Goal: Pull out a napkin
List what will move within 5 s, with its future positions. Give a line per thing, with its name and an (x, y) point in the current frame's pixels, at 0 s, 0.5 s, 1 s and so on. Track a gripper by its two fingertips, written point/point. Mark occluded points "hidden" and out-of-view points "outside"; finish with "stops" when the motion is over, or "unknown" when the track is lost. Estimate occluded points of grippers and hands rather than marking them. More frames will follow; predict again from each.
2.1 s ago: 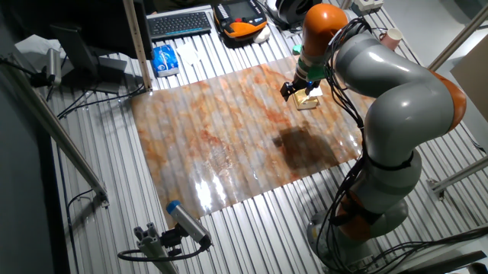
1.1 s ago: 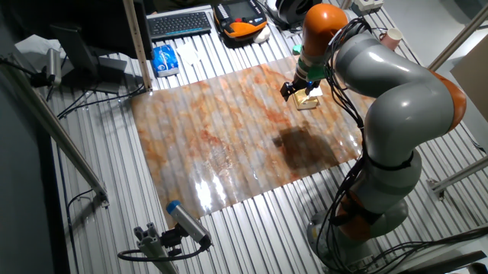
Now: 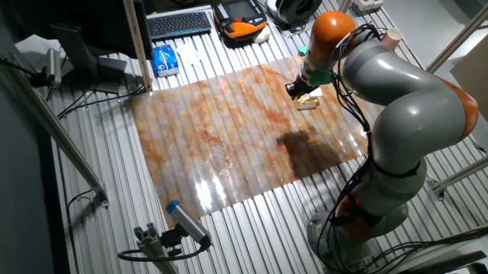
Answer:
gripper: (292, 98)/(296, 97) (294, 97)/(294, 97) (295, 97)/(295, 97) (300, 97)/(300, 97) (307, 98)/(307, 98) stops

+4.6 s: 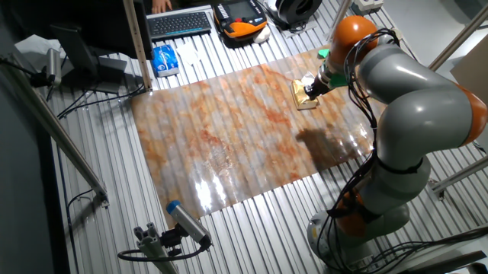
gripper: (310, 98)/(310, 98) (310, 98)/(310, 98) (310, 98)/(310, 98) (310, 98)/(310, 98) (310, 98)/(310, 98) (310, 98)/(310, 98) (310, 98)/(310, 98) (310, 98)/(310, 98) (309, 96)/(309, 96) (310, 91)/(310, 91) (309, 88)/(309, 88)

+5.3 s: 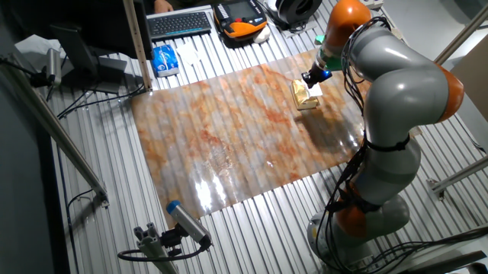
gripper: (308, 86)/(308, 86) (306, 85)/(306, 85) (306, 87)/(306, 87) (307, 91)/(307, 91) (307, 95)/(307, 95) (307, 97)/(307, 97) stops

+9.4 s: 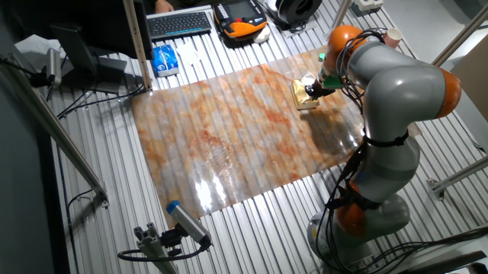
gripper: (311, 98)/(313, 98) (311, 97)/(313, 97) (309, 94)/(311, 94) (307, 92)/(311, 92) (304, 89)/(310, 89) stops

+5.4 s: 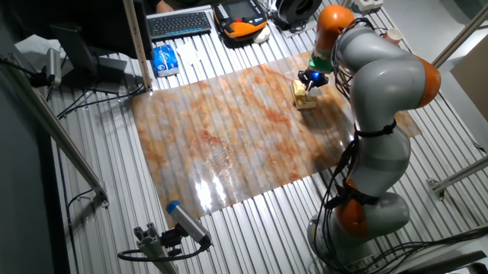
gripper: (305, 89)/(307, 89) (306, 89)/(308, 89) (311, 89)/(313, 90) (318, 85)/(320, 86) (319, 85)/(321, 85) (320, 85)/(322, 86) (321, 85)/(323, 85) (322, 85)/(322, 85) (321, 85)/(323, 85) (319, 84)/(326, 85) (315, 84)/(329, 86)

